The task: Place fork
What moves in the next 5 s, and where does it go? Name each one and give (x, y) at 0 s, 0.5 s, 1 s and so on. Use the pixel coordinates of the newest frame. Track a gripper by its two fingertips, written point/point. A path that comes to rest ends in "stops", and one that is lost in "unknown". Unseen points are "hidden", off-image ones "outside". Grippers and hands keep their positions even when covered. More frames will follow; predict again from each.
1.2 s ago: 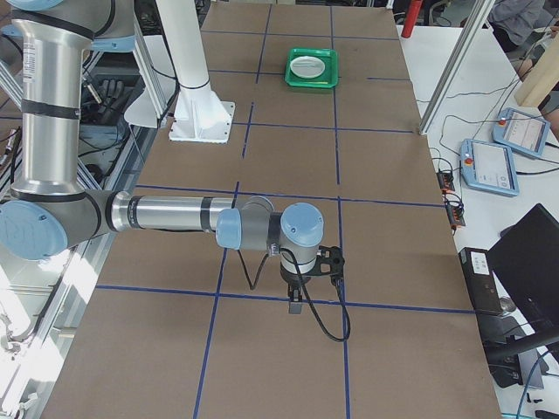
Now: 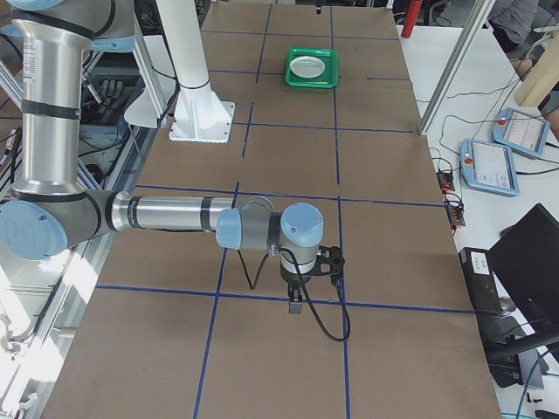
small pale fork: (307, 65) (307, 65) (307, 65) (307, 65) (307, 65) (307, 65) (307, 63) (307, 59) (307, 54) stops
right gripper: (319, 14)/(319, 11) (315, 36)/(315, 33) (312, 57)/(312, 54) (309, 67)/(309, 64) (307, 69)/(307, 67) (307, 69)/(307, 67) (307, 67)/(307, 65) (307, 61)/(307, 59) (307, 55)/(307, 54) stops

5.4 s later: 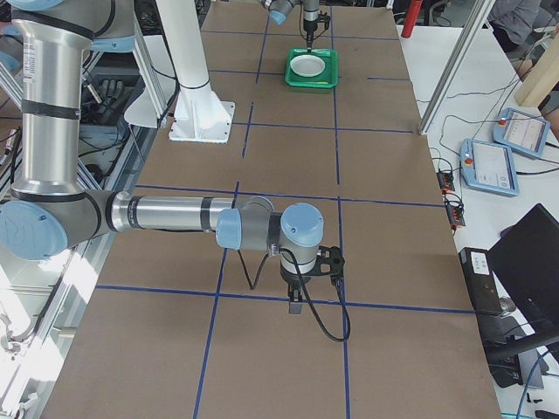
small pale fork: (309, 51) (314, 45) (317, 40) hidden hidden hidden hidden hidden hidden hidden hidden
right gripper: (309, 51)/(309, 50) (314, 46)/(314, 44) (317, 41)/(317, 39) outside outside outside outside outside outside outside outside

